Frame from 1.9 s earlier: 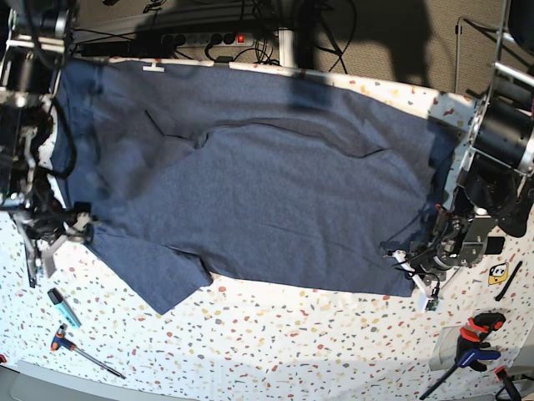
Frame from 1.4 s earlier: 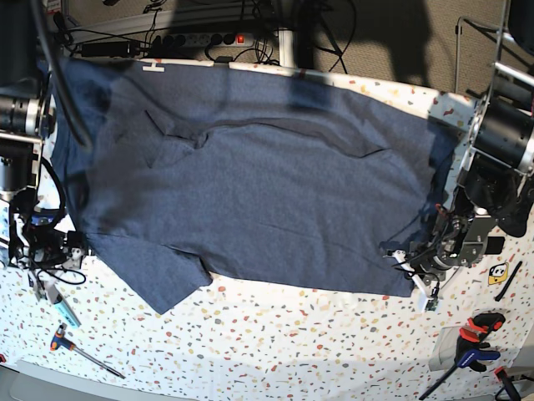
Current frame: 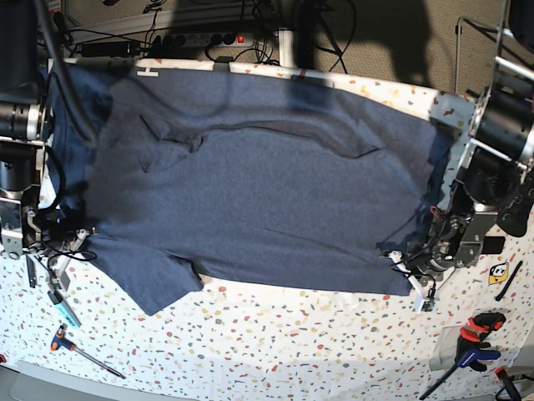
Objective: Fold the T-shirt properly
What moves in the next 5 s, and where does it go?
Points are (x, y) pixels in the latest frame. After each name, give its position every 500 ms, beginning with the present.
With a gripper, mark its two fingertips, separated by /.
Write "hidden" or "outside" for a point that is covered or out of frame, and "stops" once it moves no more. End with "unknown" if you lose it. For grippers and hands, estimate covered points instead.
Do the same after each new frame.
navy blue T-shirt: (242, 180) (245, 176) (245, 167) (242, 152) (241, 150) stops
robot's left gripper: (402, 267)/(400, 266) (436, 275)/(435, 275) (443, 246)/(441, 246) (436, 196)/(435, 196) (434, 182)/(433, 181) (453, 193)/(428, 185) (451, 206)/(425, 199) stops
robot's right gripper: (85, 249)/(84, 249) (93, 263)/(92, 264) (63, 223)/(62, 224) (58, 180)/(56, 180) (67, 163)/(56, 166) (75, 225)/(53, 228) (122, 246)/(102, 249) (132, 229)/(112, 232) (126, 229)/(125, 230) (152, 205)/(151, 206) (193, 148)/(191, 149)

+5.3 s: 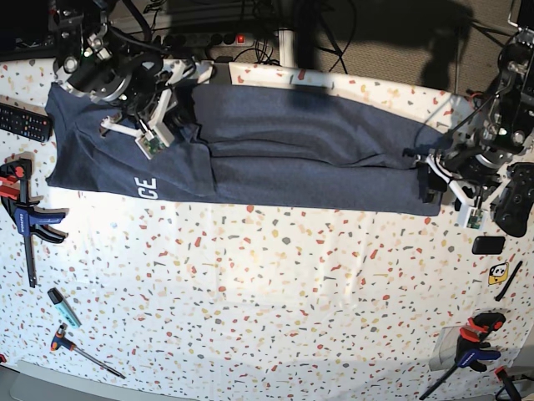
navy blue T-shirt: (242, 145) (242, 145) (242, 145) (242, 145) (254, 145) (269, 148) (249, 147) (238, 145) stops
robot's left gripper: (453, 206)/(426, 199) (468, 209)/(442, 202) (467, 172)/(448, 170) (425, 173)/(410, 172) (443, 167)/(441, 167) (453, 192)/(451, 191) (357, 173)/(354, 172) (305, 160)/(302, 159) (297, 158)/(274, 148) (310, 184)/(286, 168) (379, 212)/(353, 199)
robot's right gripper: (196, 127)/(195, 128) (215, 121)/(194, 141) (213, 118)/(191, 138) (213, 118)/(191, 138) (214, 120)/(192, 139) (215, 123)/(193, 142) (215, 122)/(193, 142) (215, 122)/(193, 142) (214, 132)/(192, 152) (199, 143)/(177, 159) (100, 143)/(80, 150)

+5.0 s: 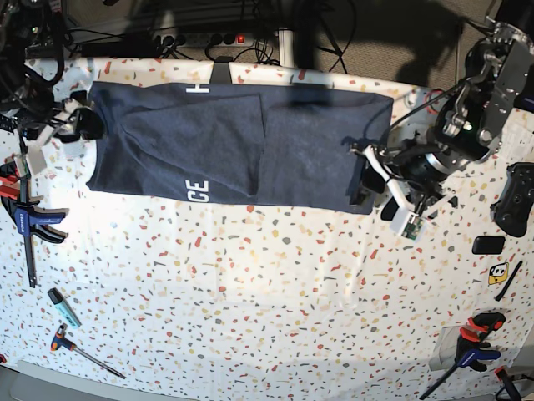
navy blue T-shirt: (237, 145) (237, 145) (240, 145) (247, 146) (254, 148) (285, 150) (300, 152) (309, 152) (319, 152) (317, 155) (316, 157)
robot's left gripper: (379, 212)/(353, 199) (380, 212)/(354, 199) (381, 213)/(356, 200) (385, 208)/(360, 194) (420, 174)/(397, 164) (395, 159)/(372, 148) (395, 159)/(372, 148) (428, 171)/(406, 159) (465, 183)/(443, 174) (404, 174)/(399, 172) (378, 120)/(376, 120)
robot's right gripper: (100, 143)/(80, 150) (100, 142)/(84, 143) (143, 139)/(129, 142) (129, 146)/(128, 147) (148, 179)/(147, 180) (284, 176)/(283, 177) (351, 183)/(350, 184) (385, 171)/(384, 173) (445, 164)/(427, 192) (329, 212)/(329, 212) (290, 198)/(289, 199)

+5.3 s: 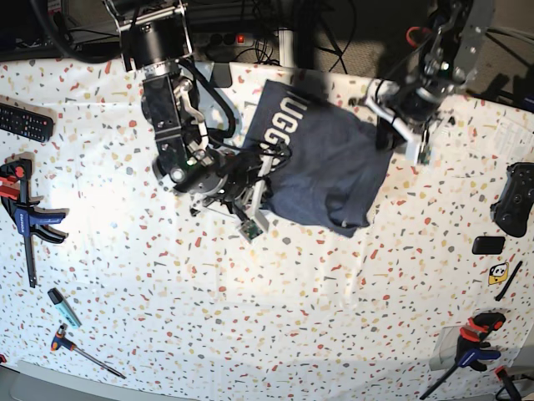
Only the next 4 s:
navy blue T-shirt: (315, 159) (306, 162) (302, 163) stops
robot's left gripper: (375, 140)/(373, 139) (362, 188)/(360, 188) (347, 222)/(345, 221) (397, 224)/(396, 223) (458, 153)/(457, 153) (463, 40)/(463, 40) outside outside outside
robot's right gripper: (284, 198)/(284, 198) (274, 155)/(274, 156) (287, 148)/(287, 148) (244, 182)/(243, 182) (177, 104)/(176, 104) (166, 7)/(165, 7) outside outside outside

